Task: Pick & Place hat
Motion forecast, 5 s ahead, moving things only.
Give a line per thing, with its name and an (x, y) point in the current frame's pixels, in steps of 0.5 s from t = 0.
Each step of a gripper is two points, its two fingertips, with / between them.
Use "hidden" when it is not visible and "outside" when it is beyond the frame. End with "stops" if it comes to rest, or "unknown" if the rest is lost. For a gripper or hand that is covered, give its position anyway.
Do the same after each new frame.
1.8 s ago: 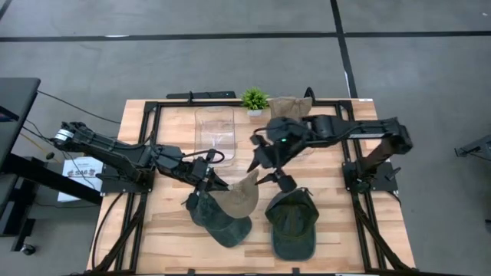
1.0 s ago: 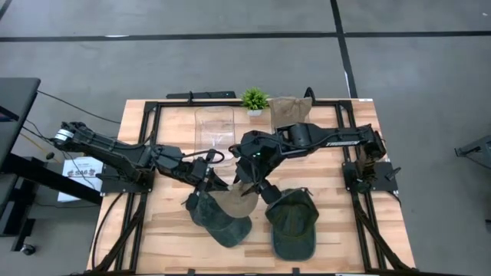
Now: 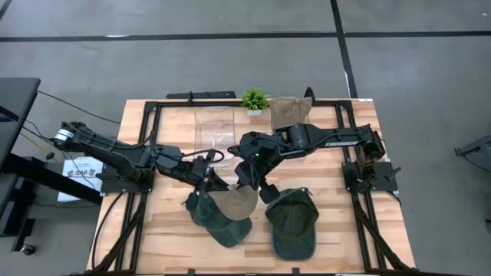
tan baseball cap: (236, 201) (237, 201) (241, 195) (253, 180) (277, 165) (297, 159) (307, 164) (310, 170) (309, 159) (309, 143) (309, 130)
robot's left gripper: (230, 188)/(230, 189) (226, 197)/(222, 204) (226, 197)/(221, 205) (224, 196)/(219, 203) (221, 195)/(216, 202) (221, 195)/(216, 202) (226, 180)/(224, 188) (212, 161)/(212, 168) (211, 167)/(210, 175) stops
robot's right gripper: (238, 188)/(238, 188) (238, 188)/(237, 188) (244, 187)/(244, 187) (257, 170)/(257, 170) (284, 150)/(284, 150) (308, 147)/(308, 147) (320, 156)/(320, 156) (324, 156)/(324, 156) (327, 149)/(327, 148) (325, 136)/(325, 136) (325, 122)/(325, 122)

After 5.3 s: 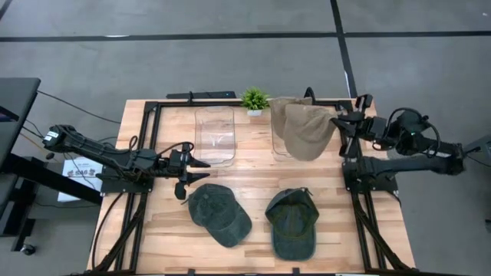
tan baseball cap: (308, 131) (298, 121) (297, 121) (296, 121) (295, 120) (290, 122) (291, 125) stops
robot's right gripper: (327, 116)/(327, 116) (312, 103)/(312, 103) (309, 103)/(309, 103) (304, 105)/(304, 105) (302, 105)/(302, 105) (298, 110)/(298, 110) (294, 111)/(294, 111) (297, 114)/(297, 114) (298, 117)/(298, 117) stops

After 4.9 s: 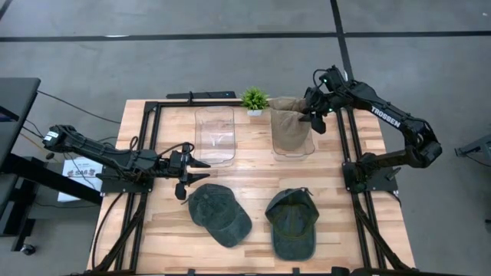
robot's left gripper: (211, 168)/(210, 175) (211, 168)/(210, 175) (211, 168)/(210, 175) (211, 168)/(210, 175) (211, 168)/(210, 175) (211, 168)/(210, 175) (211, 168)/(210, 175) (211, 168)/(210, 175) (211, 168)/(210, 175) (213, 182)/(211, 189) (214, 184)/(212, 191)
robot's right gripper: (299, 120)/(299, 115) (302, 119)/(302, 114) (306, 116)/(306, 111) (316, 108)/(317, 102) (332, 109)/(334, 102) (332, 119)/(332, 112) (332, 131)/(330, 123) (320, 149)/(317, 143) (307, 157)/(304, 152) (298, 161)/(295, 156) (292, 174)/(290, 169)

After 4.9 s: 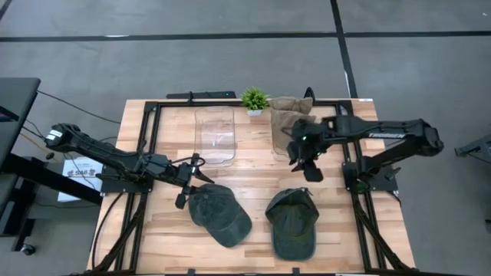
dark green baseball cap: (292, 223) (292, 223) (292, 223) (292, 223) (292, 223) (292, 223) (292, 223) (292, 223) (292, 223) (285, 219) (274, 210)
robot's right gripper: (292, 172)/(290, 166) (292, 185)/(291, 179) (304, 189)/(304, 183) (315, 202)/(317, 197) (316, 211)/(320, 207) (316, 229)/(321, 225) (313, 232)/(319, 227) (311, 235)/(318, 229) (308, 238)/(314, 233) (305, 231)/(306, 230) (297, 214)/(297, 214)

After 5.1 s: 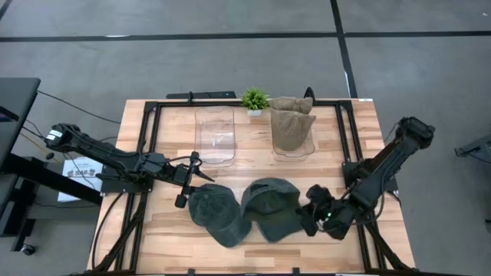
dark green baseball cap: (272, 209) (265, 177) (260, 196) (247, 146) (243, 123) (237, 137) (236, 146) (236, 151) stops
robot's left gripper: (215, 183)/(212, 190) (215, 183)/(212, 190) (215, 183)/(212, 190) (215, 183)/(212, 190) (215, 183)/(212, 190) (210, 171)/(210, 180) (191, 156)/(194, 165) (207, 137)/(213, 144) (232, 125)/(237, 132) (232, 104)/(238, 110) (238, 119)/(243, 126)
robot's right gripper: (296, 210)/(296, 210) (289, 178)/(289, 178) (277, 177)/(277, 177) (271, 134)/(271, 134) (267, 126)/(267, 126) (262, 137)/(262, 137) (262, 144)/(262, 144) (261, 148)/(261, 148) (261, 153)/(261, 153) (261, 159)/(261, 159) (263, 151)/(263, 151)

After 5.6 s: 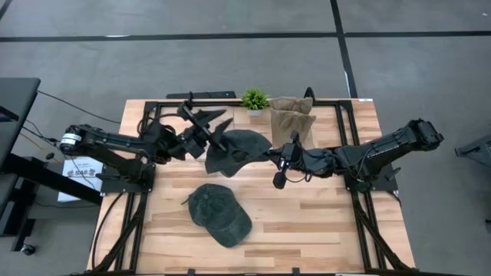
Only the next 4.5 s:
dark green baseball cap: (237, 152) (238, 154) (239, 155) (237, 155) (236, 146) (236, 144) (234, 145) (236, 142) (238, 139) (247, 130)
robot's left gripper: (227, 112)/(233, 119) (243, 110)/(248, 116) (245, 103)/(250, 108) (245, 111)/(249, 116) (229, 110)/(234, 116) (233, 109)/(237, 114) (225, 103)/(229, 107) (231, 110)/(235, 115) (231, 130)/(233, 138) (223, 167)/(222, 174)
robot's right gripper: (262, 152)/(262, 152) (260, 157)/(260, 157) (259, 161)/(259, 161) (259, 158)/(259, 158) (259, 150)/(259, 150) (258, 149)/(258, 149) (259, 149)/(259, 149) (259, 149)/(259, 149) (259, 146)/(259, 146) (270, 137)/(270, 137)

